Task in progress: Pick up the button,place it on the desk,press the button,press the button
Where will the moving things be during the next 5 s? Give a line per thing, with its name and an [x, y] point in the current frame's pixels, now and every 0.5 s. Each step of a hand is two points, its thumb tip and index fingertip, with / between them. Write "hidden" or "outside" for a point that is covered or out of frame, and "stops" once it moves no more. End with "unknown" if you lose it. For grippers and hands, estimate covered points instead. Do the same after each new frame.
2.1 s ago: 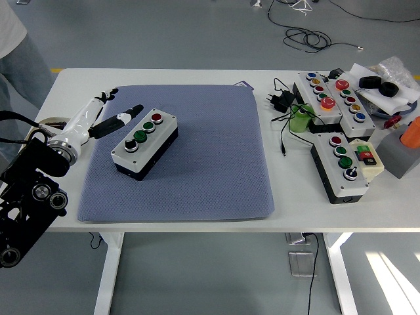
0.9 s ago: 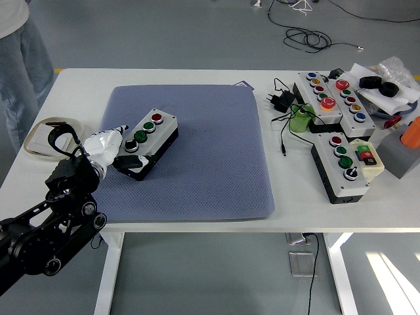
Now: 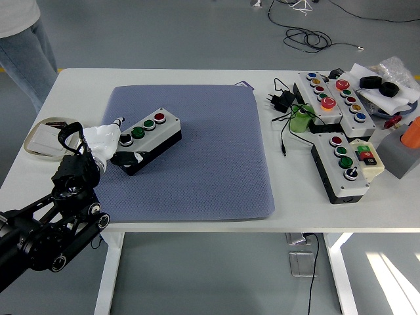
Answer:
grey and black button box: [144, 141] [140, 140] [158, 125] [179, 134] [186, 149] [184, 153] [177, 157] [175, 156] stops
white and black robot hand: [148, 155]/[123, 119] [143, 155]/[118, 123] [158, 142]/[134, 109] [172, 151]/[159, 114] [175, 165]/[171, 124] [171, 168]/[170, 129] [166, 172]/[165, 133] [161, 171]/[167, 128] [152, 161]/[167, 113] [164, 137]/[176, 83] [178, 154]/[195, 118]

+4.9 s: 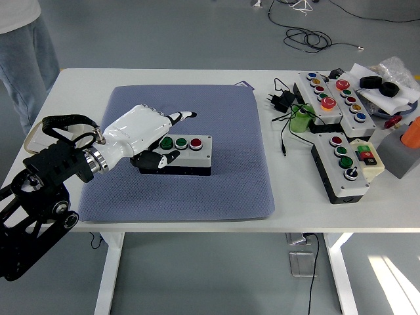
white and black robot hand: [178, 153]/[196, 114] [174, 161]/[194, 134] [166, 161]/[186, 137] [162, 161]/[181, 139] [161, 165]/[180, 143] [161, 163]/[180, 141] [177, 158]/[198, 136] [177, 162]/[198, 141] [175, 165]/[196, 143] [175, 156]/[195, 132] [181, 133]/[198, 103]

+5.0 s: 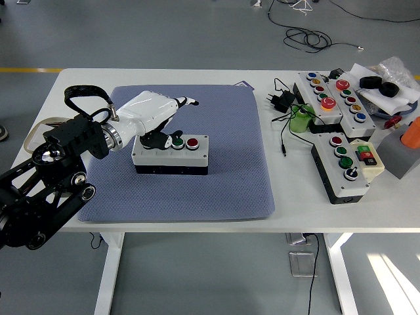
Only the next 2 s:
white and black robot hand: [181, 133]/[198, 103] [171, 85]/[152, 53] [129, 68]/[119, 58] [116, 72]/[108, 66] [111, 78]/[103, 74]

